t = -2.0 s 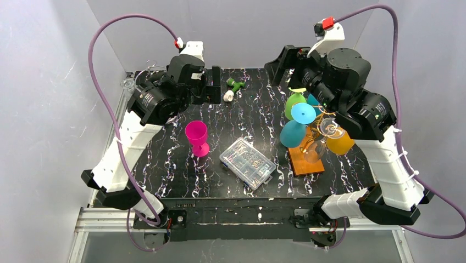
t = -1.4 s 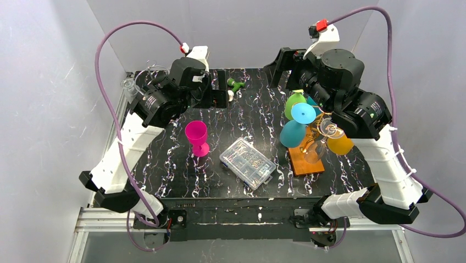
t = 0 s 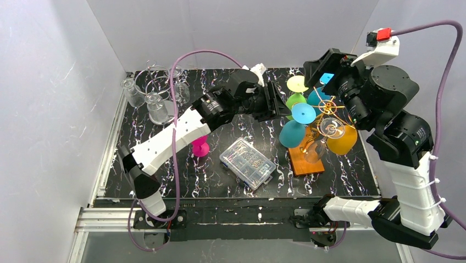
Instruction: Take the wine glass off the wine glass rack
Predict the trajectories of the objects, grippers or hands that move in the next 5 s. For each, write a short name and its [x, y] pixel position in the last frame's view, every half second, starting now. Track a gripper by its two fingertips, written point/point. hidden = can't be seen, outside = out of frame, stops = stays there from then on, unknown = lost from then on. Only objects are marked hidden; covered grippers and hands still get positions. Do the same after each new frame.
light blue wine glass: [296, 126] [296, 126] [294, 122] [293, 121] [295, 120] [297, 119] [297, 119] [293, 119] [289, 115] [299, 115] [295, 121]
robot's left gripper: [282, 116]/[291, 113] [290, 118]/[296, 115] [295, 117]/[299, 115] [298, 118]/[299, 117] [300, 117]/[301, 116] [301, 115]/[302, 115] [300, 112]/[301, 112] [295, 113]/[295, 113] [289, 106]/[290, 105] [301, 107]/[301, 106] [306, 115]/[306, 114]

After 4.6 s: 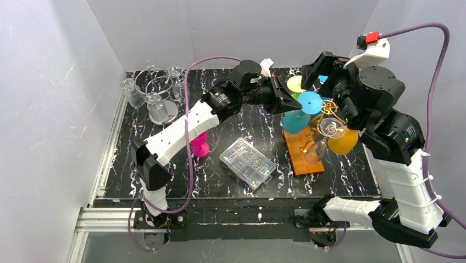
light blue wine glass: [301, 115] [294, 122] [288, 130] [280, 135] [250, 116] [238, 91] [235, 68] [240, 58] [240, 54] [248, 58] [261, 63]
robot's left gripper: [301, 107]/[302, 107] [306, 115]/[306, 114] [302, 119]/[302, 118] [294, 123]/[295, 123] [271, 128]/[272, 128] [240, 103]/[241, 102] [224, 74]/[224, 73] [217, 53]/[216, 52] [214, 45]/[213, 44] [210, 44]/[209, 43] [217, 49]/[217, 48]
robot's right gripper: [304, 66]/[333, 70] [303, 66]/[331, 70] [301, 66]/[329, 70] [297, 67]/[324, 71] [290, 69]/[317, 71] [266, 75]/[291, 74] [252, 80]/[274, 79] [246, 90]/[264, 89] [246, 84]/[259, 83] [244, 77]/[252, 73] [248, 69]/[251, 65]

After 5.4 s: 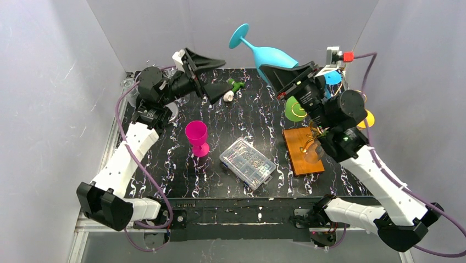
light blue wine glass: [271, 60] [260, 61] [230, 105] [209, 135] [205, 157] [207, 163] stops
robot's left gripper: [232, 86]/[226, 62] [194, 114]/[210, 108] [158, 118]/[184, 114] [140, 111]/[168, 106] [139, 113]/[167, 107] [140, 113]/[168, 107] [144, 113]/[172, 108] [154, 109]/[181, 104] [172, 106]/[196, 103] [194, 115]/[218, 114] [197, 117]/[221, 117]
robot's right gripper: [262, 65]/[262, 65] [253, 68]/[253, 68] [221, 117]/[221, 117] [202, 152]/[202, 152] [202, 167]/[202, 167] [203, 172]/[203, 171] [197, 171]/[203, 164] [193, 165]/[207, 152] [211, 125]/[232, 113] [259, 78]/[286, 73] [298, 67]/[323, 70]

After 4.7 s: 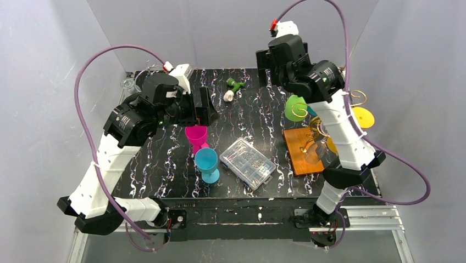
robot's right gripper: [265, 75]/[292, 70] [304, 67]/[326, 71] [309, 72]/[321, 78] [305, 75]/[316, 80] [303, 82]/[312, 87] [304, 81]/[311, 86] [306, 82]/[310, 85] [307, 83]/[308, 84] [307, 79]/[307, 79] [304, 79]/[304, 79] [308, 77]/[308, 77]

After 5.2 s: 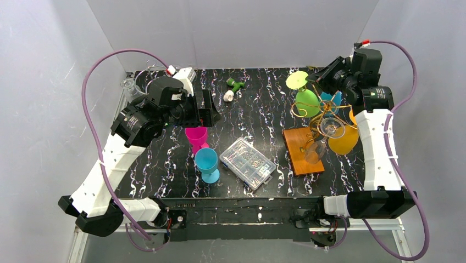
green wine glass: [304, 97] [305, 99] [306, 97] [308, 97] [308, 100] [303, 103] [295, 100] [281, 84] [267, 68] [256, 54] [254, 52]
robot's left gripper: [197, 118]/[221, 117] [197, 118]/[221, 117] [197, 118]/[221, 117] [197, 118]/[221, 117] [198, 117]/[222, 116] [203, 119]/[226, 117] [214, 115]/[235, 110] [228, 107]/[242, 98] [236, 93]/[242, 82] [240, 80]/[245, 71] [243, 66]/[242, 59]
robot's right gripper: [308, 78]/[308, 78] [313, 80]/[313, 80] [316, 77]/[316, 77] [319, 78]/[319, 78] [318, 83]/[318, 83] [313, 86]/[313, 86] [309, 80]/[309, 80] [283, 68]/[283, 68] [285, 49]/[285, 49] [285, 40]/[285, 40] [287, 33]/[287, 33]

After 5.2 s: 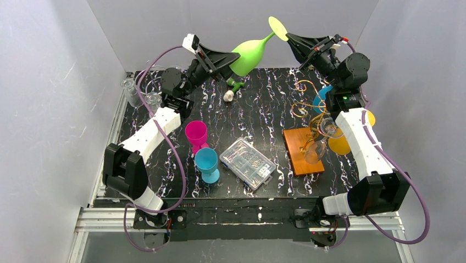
green wine glass: [253, 51] [253, 54] [247, 74] [208, 97] [158, 128] [162, 149] [172, 152] [175, 151] stops
robot's left gripper: [243, 60]/[240, 54] [244, 52]/[243, 51] [241, 72]/[241, 72] [207, 97]/[208, 97] [160, 129]/[161, 129] [172, 152]/[173, 152] [183, 148]/[184, 148] [184, 148]/[185, 148] [180, 141]/[190, 139] [178, 130]/[196, 127] [179, 129]/[199, 126]
robot's right gripper: [286, 35]/[286, 35] [288, 37]/[282, 46] [283, 60]/[284, 78] [282, 69]/[295, 82] [269, 80]/[287, 87] [267, 83]/[286, 88] [269, 80]/[289, 85] [268, 82]/[289, 87] [274, 77]/[295, 82] [309, 65]/[336, 72] [325, 61]/[351, 68]

